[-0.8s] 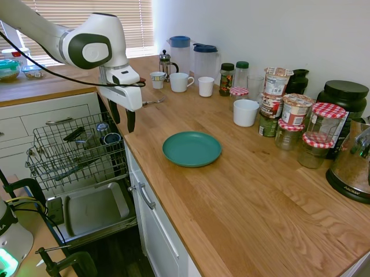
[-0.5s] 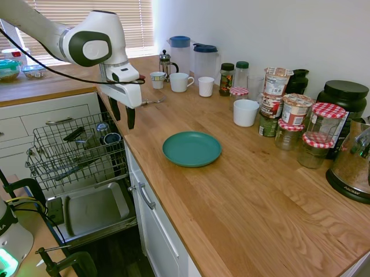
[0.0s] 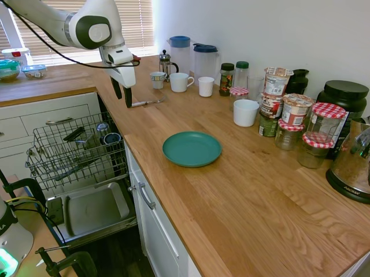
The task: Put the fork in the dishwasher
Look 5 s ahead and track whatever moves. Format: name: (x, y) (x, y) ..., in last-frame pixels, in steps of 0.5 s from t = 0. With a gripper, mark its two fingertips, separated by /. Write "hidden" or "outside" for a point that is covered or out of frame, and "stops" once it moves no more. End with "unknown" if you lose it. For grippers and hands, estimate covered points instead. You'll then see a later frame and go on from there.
silver fork: (146, 103) (146, 103) (146, 103) (146, 103) (146, 103) (146, 103) (145, 103) (145, 103) (135, 99) (115, 99) (93, 108)
gripper: (130, 106)/(121, 98) (141, 97)/(135, 90) (146, 100)/(143, 94) (146, 105)/(143, 98) (147, 106)/(145, 100) (147, 106)/(145, 100) (147, 105)/(145, 101) (146, 103)/(146, 102) (140, 99)/(140, 99) (113, 94)/(113, 93) (100, 97)/(100, 97)

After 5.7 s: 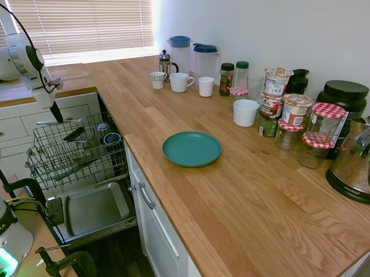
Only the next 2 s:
silver fork: (60, 121) (66, 136) (73, 151) (76, 159) (79, 165)
gripper: (60, 121)/(60, 120) (63, 144)/(63, 143) (74, 152)/(74, 152) (80, 157)/(80, 156) (80, 158)/(80, 157)

